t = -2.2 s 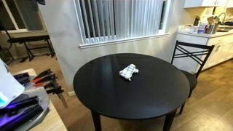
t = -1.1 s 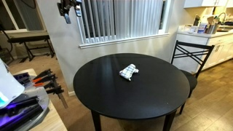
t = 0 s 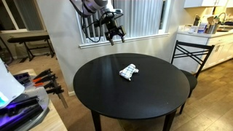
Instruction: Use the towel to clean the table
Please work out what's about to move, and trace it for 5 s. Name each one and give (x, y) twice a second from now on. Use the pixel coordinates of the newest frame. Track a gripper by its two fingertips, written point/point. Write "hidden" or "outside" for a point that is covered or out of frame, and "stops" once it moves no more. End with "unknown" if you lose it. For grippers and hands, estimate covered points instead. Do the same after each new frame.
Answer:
gripper: (123, 43)/(114, 45) (124, 43)/(114, 46) (125, 46)/(115, 48) (129, 56)/(121, 57) (132, 63)/(124, 62) (131, 69)/(123, 67) (130, 69)/(122, 66) (129, 70)/(122, 67) (128, 75)/(121, 72) (126, 74)/(122, 72) (124, 73)/(123, 73)

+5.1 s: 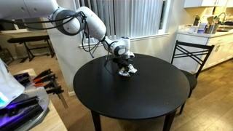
white plaid towel: (127, 71) (122, 69) (116, 68) (129, 74) (143, 81) (132, 75) (117, 68) (111, 67) (120, 72) (129, 77) (131, 75)
gripper: (124, 73)/(123, 73) (114, 70)/(113, 70) (113, 70)/(112, 70) (129, 77)/(128, 76) (140, 85)/(140, 84) (130, 77)/(129, 77) (114, 71)/(113, 71) (108, 70)/(107, 70) (117, 76)/(116, 76) (127, 83)/(126, 83) (127, 80)/(126, 79)

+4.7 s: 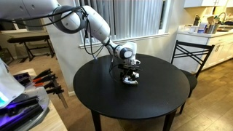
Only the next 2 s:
white plaid towel: (131, 78) (132, 72) (133, 67) (130, 70) (129, 74)
gripper: (128, 83)/(127, 83) (129, 74)/(128, 73) (131, 67)/(129, 67) (130, 68)/(127, 67) (131, 67)/(124, 66)

